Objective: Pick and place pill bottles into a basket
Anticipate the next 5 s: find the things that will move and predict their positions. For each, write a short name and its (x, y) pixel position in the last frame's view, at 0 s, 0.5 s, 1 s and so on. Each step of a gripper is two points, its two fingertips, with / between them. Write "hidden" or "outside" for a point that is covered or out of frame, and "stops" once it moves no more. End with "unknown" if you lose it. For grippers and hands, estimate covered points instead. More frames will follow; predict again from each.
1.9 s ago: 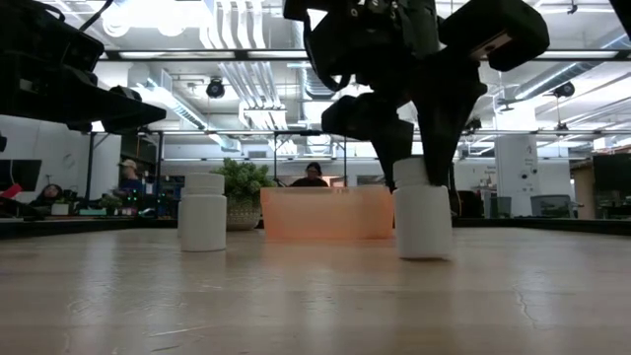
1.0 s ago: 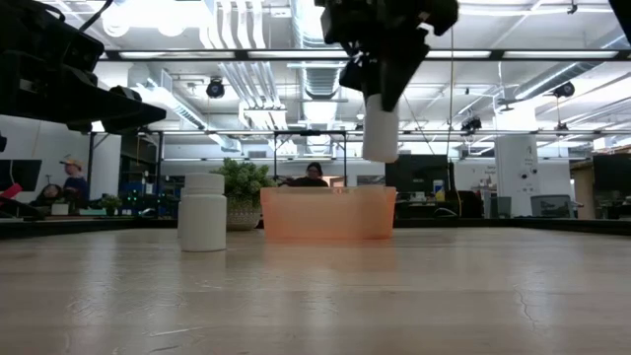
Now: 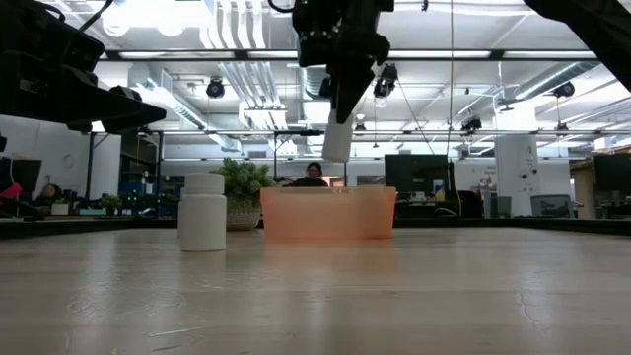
white pill bottle: (338, 136) (339, 163) (340, 191) (339, 204) (338, 209) stops
robot's right gripper: (340, 122)/(336, 128) (340, 143)/(336, 148) (342, 179)/(338, 181) (345, 196)/(339, 198) (340, 193)/(333, 195) (324, 154)/(317, 159) (302, 112)/(290, 120) (299, 104)/(284, 111) (251, 62)/(233, 75) (222, 107)/(211, 117) (194, 120)/(191, 127)

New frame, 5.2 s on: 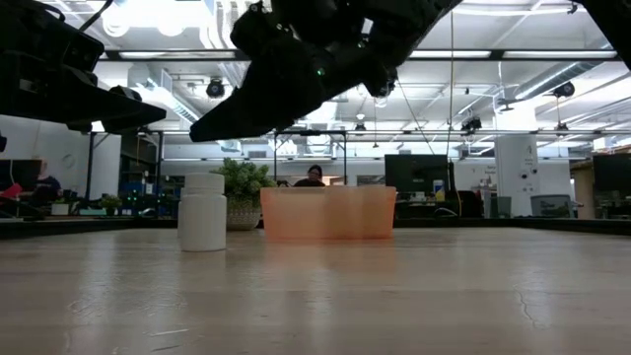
white pill bottle: (203, 212) (203, 212) (203, 212) (203, 212) (203, 212) (203, 212) (203, 212) (203, 210) (211, 188) (248, 140) (294, 153)
robot's right gripper: (194, 128)/(192, 135) (202, 145)/(202, 150) (206, 153)/(205, 157) (209, 157)/(209, 161) (208, 155)/(208, 160) (208, 154)/(207, 160) (192, 186)/(192, 189) (194, 187)/(194, 190) (195, 161)/(197, 166) (238, 110)/(239, 116) (289, 134)/(291, 139)

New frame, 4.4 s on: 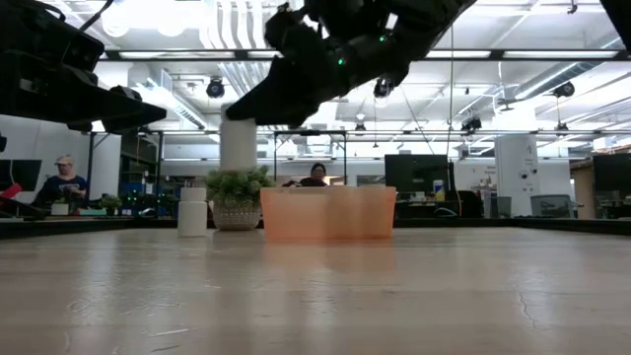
white pill bottle: (238, 138) (291, 150) (308, 164) (324, 178) (333, 189) (334, 200) (335, 202) (337, 206) (340, 210) stops
robot's right gripper: (228, 116)/(229, 123) (282, 127)/(283, 132) (301, 145)/(304, 148) (316, 161)/(319, 164) (324, 171)/(326, 173) (322, 181)/(325, 183) (323, 183)/(328, 186) (322, 182)/(328, 186) (302, 152)/(307, 159) (265, 150)/(271, 157) (225, 168)/(233, 174)

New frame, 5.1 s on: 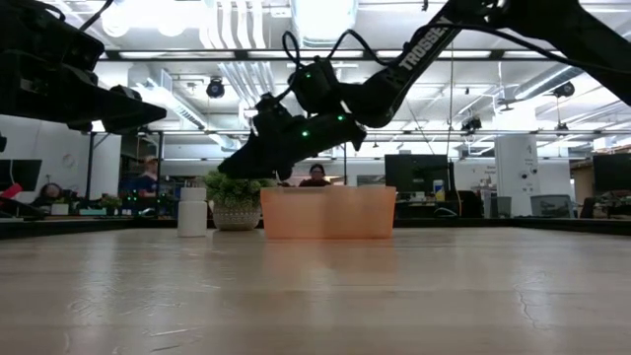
robot's left gripper: (161, 117)/(141, 113) (161, 117)/(141, 113) (161, 117)/(141, 113) (161, 118)/(141, 114) (161, 118)/(141, 114) (165, 100)/(146, 92) (166, 93)/(147, 84) (166, 93)/(147, 84) (165, 93)/(147, 81) stops
robot's right gripper: (219, 168)/(227, 174) (206, 177)/(214, 183) (200, 172)/(209, 178) (200, 173)/(209, 180) (198, 182)/(207, 189) (205, 168)/(211, 176) (274, 135)/(275, 145) (369, 89)/(363, 106) (409, 66)/(401, 85) (412, 87)/(405, 102) (453, 69)/(443, 85)

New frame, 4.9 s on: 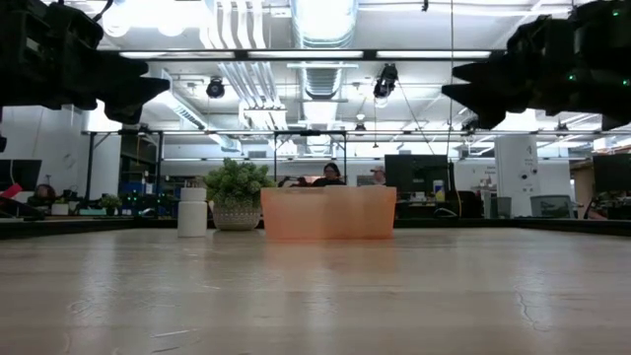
robot's left gripper: (166, 88)/(148, 76) (167, 90)/(149, 76) (169, 99)/(151, 87) (169, 102)/(151, 89) (163, 69)/(136, 47) outside outside outside outside outside outside
robot's right gripper: (448, 76)/(438, 92) (468, 68)/(456, 84) (488, 71)/(474, 87) (487, 88)/(479, 101) stops

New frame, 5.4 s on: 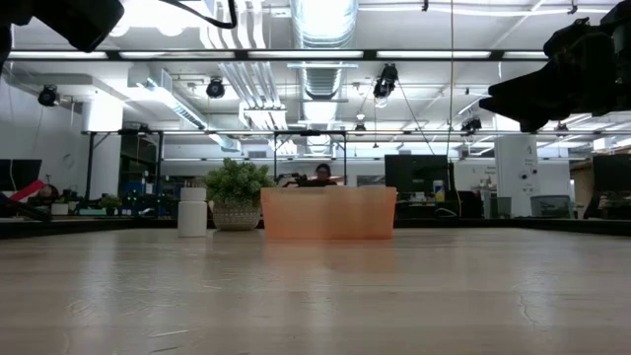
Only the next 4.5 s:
white pill bottle: hidden hidden hidden hidden hidden hidden hidden (196, 134) (228, 131) (246, 129)
robot's left gripper: outside outside outside outside outside outside (61, 120)/(56, 107) (177, 110)/(179, 101) (220, 117)/(223, 110) (253, 124)/(256, 119)

